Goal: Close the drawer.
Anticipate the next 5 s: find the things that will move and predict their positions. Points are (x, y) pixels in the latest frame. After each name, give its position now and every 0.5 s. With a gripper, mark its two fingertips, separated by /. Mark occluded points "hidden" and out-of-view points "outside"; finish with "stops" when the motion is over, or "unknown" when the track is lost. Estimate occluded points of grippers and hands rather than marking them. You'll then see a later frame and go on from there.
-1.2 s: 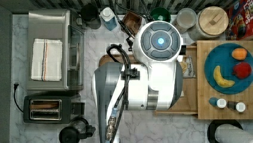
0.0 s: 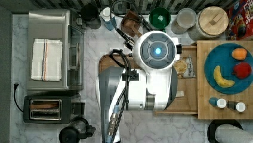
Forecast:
wooden drawer with black handle: (174, 80) (174, 80) (174, 80) (174, 80) (174, 80) (174, 80) (176, 80) (183, 80) (195, 80) (211, 80) (214, 80)
bag of potato chips: (178, 69) (178, 69) (178, 69) (178, 69) (178, 69) (178, 69) (180, 69) (186, 69) (192, 69) hidden hidden
pale flat stick: (173, 94) (173, 94) (173, 94) (173, 94) (173, 94) (173, 94) (175, 94) (181, 94) (187, 94) hidden hidden
gripper: (150, 61)/(133, 47) (140, 72)/(122, 63) (126, 75)/(119, 73) (123, 72)/(119, 72) (129, 75)/(126, 75) (137, 80)/(134, 80) (147, 79)/(143, 79) (152, 76)/(149, 76) (164, 76)/(161, 77) (184, 78)/(181, 79) (187, 78)/(184, 78)

